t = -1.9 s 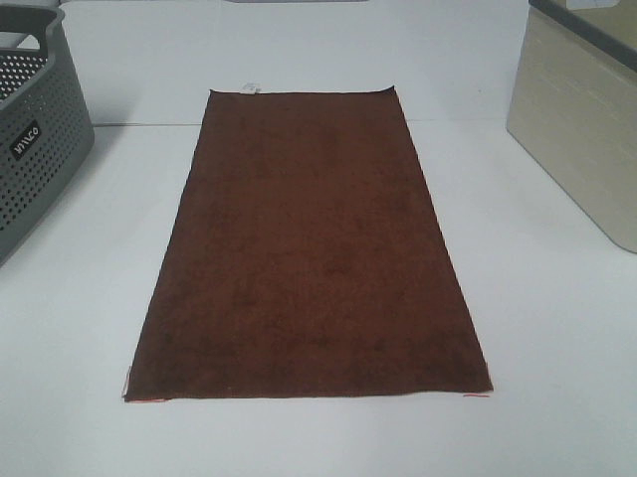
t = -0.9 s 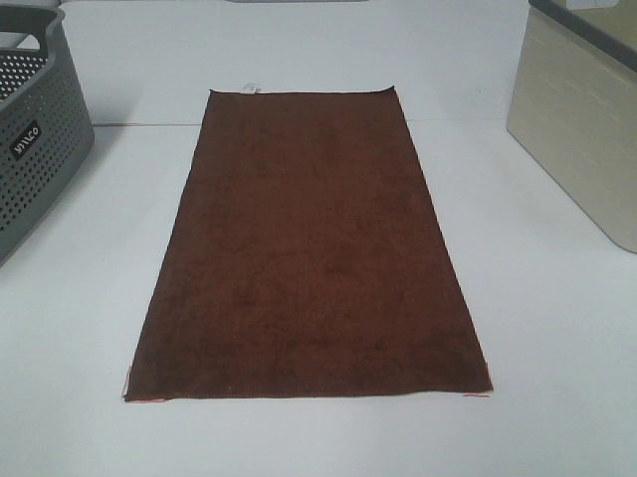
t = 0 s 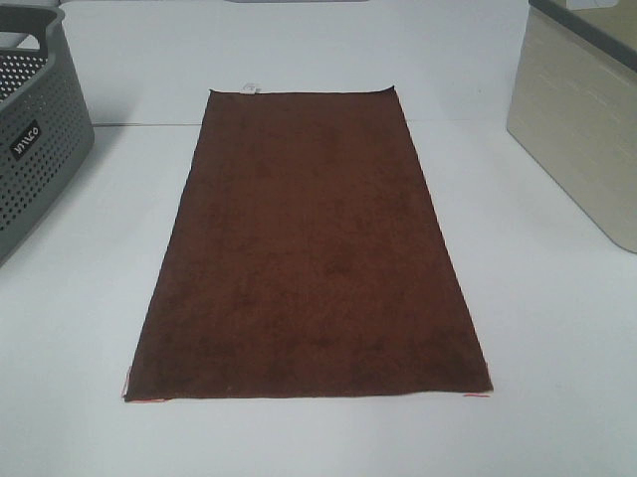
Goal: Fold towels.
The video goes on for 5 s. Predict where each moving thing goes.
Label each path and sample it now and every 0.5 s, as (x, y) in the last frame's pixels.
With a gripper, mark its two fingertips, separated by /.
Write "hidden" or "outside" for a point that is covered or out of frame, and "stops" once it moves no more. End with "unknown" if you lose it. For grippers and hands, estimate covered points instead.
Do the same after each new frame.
left gripper: outside outside outside outside outside (30, 238)/(0, 273) (102, 295)/(60, 323) (145, 328)/(101, 355) (163, 337)/(132, 358) (177, 339)/(163, 353) (179, 356)/(176, 365)
right gripper: outside outside outside outside outside (630, 331)/(635, 346) (535, 341)/(592, 358) (481, 334)/(548, 353) (461, 333)/(508, 349) (447, 338)/(469, 350) (442, 356)/(446, 365)

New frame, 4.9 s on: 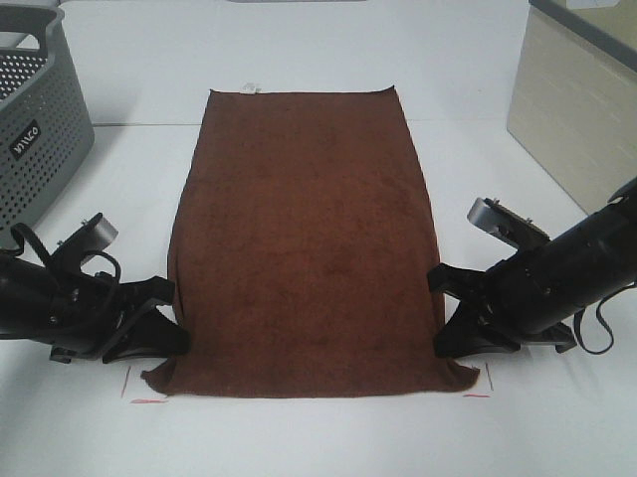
brown towel: (306, 252) (302, 285) (298, 308) (294, 259) (295, 212) (298, 189) stops
left gripper: (188, 341)/(185, 349) (155, 399)/(151, 409) (128, 438)/(124, 450) (148, 310)/(144, 319) (179, 167)/(176, 174) (210, 120)/(206, 127) (221, 113)/(215, 121) (226, 112)/(203, 127) (241, 103)/(189, 117) (229, 121)/(184, 148) (217, 143)/(168, 172)
right gripper: (436, 342)/(440, 351) (460, 395)/(464, 405) (478, 425)/(482, 436) (453, 295)/(457, 304) (419, 162)/(423, 169) (399, 109)/(404, 115) (393, 112)/(399, 118) (383, 115)/(410, 120) (381, 121)/(430, 126) (392, 125)/(446, 134) (394, 150)/(447, 162)

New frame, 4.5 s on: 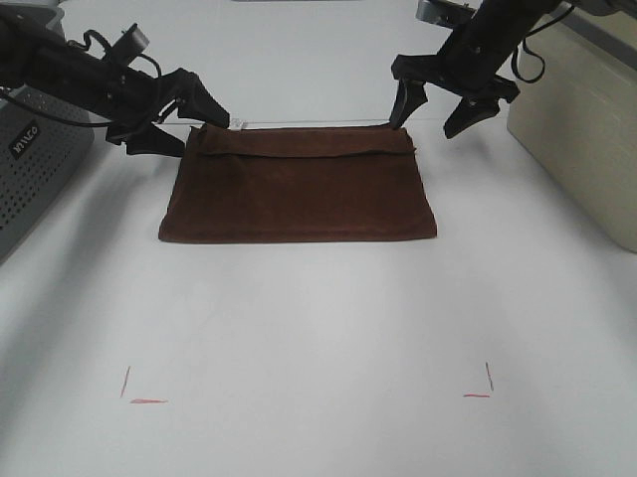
brown towel: (299, 186) (299, 186) (299, 186) (299, 186) (299, 186) (299, 186) (306, 185) (305, 194) (299, 220) (292, 214) (286, 193)
left gripper: (228, 122)/(183, 150) (216, 145)/(167, 173) (204, 168)/(151, 197) (195, 184)/(138, 215) (215, 189)/(162, 216) (238, 189)/(178, 211) (228, 211)/(215, 218) (207, 213)/(202, 219) (185, 248)/(180, 254) (177, 230)/(172, 236) (181, 183)/(176, 188)
right gripper: (393, 125)/(447, 134) (394, 151)/(447, 164) (395, 178)/(448, 194) (395, 199)/(447, 218) (385, 203)/(437, 222) (380, 201)/(429, 219) (399, 215)/(410, 222) (415, 231)/(420, 236) (425, 263)/(430, 268) (421, 227)/(426, 232) (407, 173)/(412, 178)

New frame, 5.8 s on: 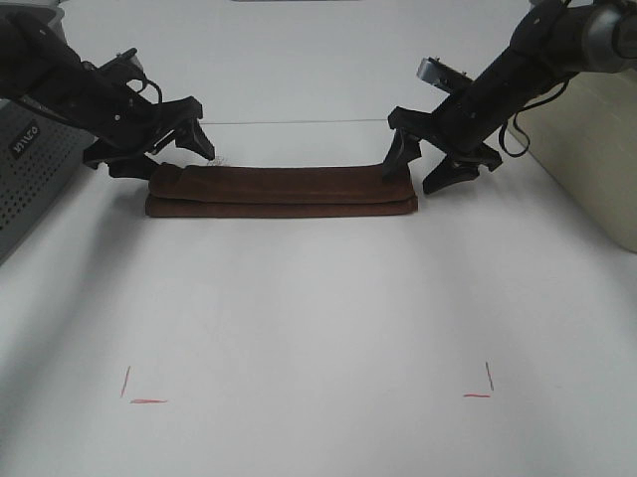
brown towel: (282, 192) (282, 192) (282, 192) (284, 192) (271, 185) (282, 172) (303, 179) (307, 179) (312, 180) (312, 180) (319, 182)
left gripper: (213, 155)/(161, 173) (194, 163)/(138, 185) (196, 173)/(148, 193) (189, 183)/(183, 189) (182, 151)/(175, 157) (237, 104)/(230, 109) (309, 136)/(298, 143) (280, 86)/(252, 102) (251, 35)/(206, 62) (225, 34)/(181, 63) (223, 34)/(179, 63)
right gripper: (384, 174)/(425, 190) (395, 160)/(444, 172) (395, 160)/(444, 172) (395, 160)/(444, 172) (395, 162)/(444, 173) (396, 166)/(445, 179) (392, 168)/(441, 182) (363, 127)/(407, 152) (334, 86)/(372, 122) (253, 123)/(296, 155) (305, 150)/(348, 174)

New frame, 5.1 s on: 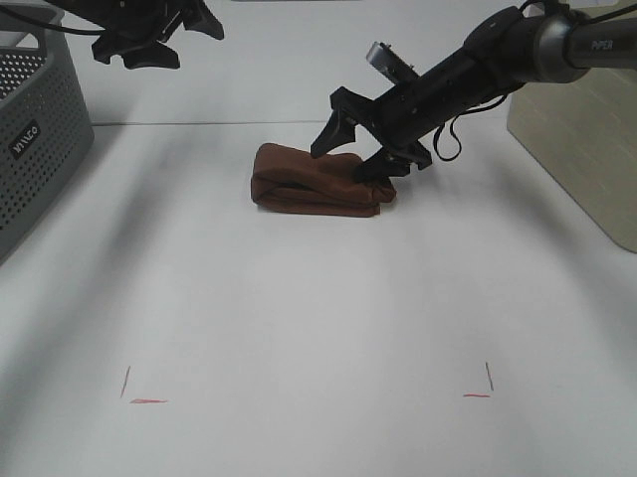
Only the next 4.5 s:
brown towel: (320, 182) (342, 183) stops
left gripper: (223, 34)/(179, 63) (222, 37)/(178, 64) (187, 38)/(134, 54) outside outside outside outside outside outside outside
right gripper: (314, 153)/(356, 177) (340, 155)/(384, 176) (372, 137)/(420, 156) (406, 90)/(464, 106) (488, 84)/(568, 82) outside outside outside outside outside

